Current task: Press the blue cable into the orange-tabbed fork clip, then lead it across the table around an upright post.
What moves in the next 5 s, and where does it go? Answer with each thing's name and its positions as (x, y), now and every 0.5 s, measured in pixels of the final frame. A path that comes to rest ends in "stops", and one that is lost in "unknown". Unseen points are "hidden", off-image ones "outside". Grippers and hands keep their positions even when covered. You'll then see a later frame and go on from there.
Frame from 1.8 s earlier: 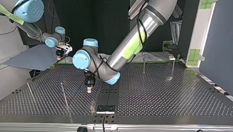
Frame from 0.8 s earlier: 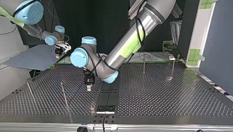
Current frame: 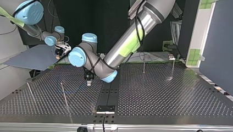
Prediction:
blue cable: (89, 82) (88, 81) (90, 82) (92, 82) (93, 83) stops
robot's left gripper: (89, 82) (88, 79) (90, 82) (89, 83) (75, 79) (67, 77) (70, 78) (76, 80) (76, 80) (76, 80) (77, 83)

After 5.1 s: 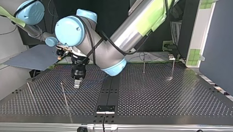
robot's left gripper: (77, 84) (79, 86) (82, 86) (91, 83) (95, 74) (101, 68) (112, 63) (118, 55) (126, 53) (132, 47) (135, 39)

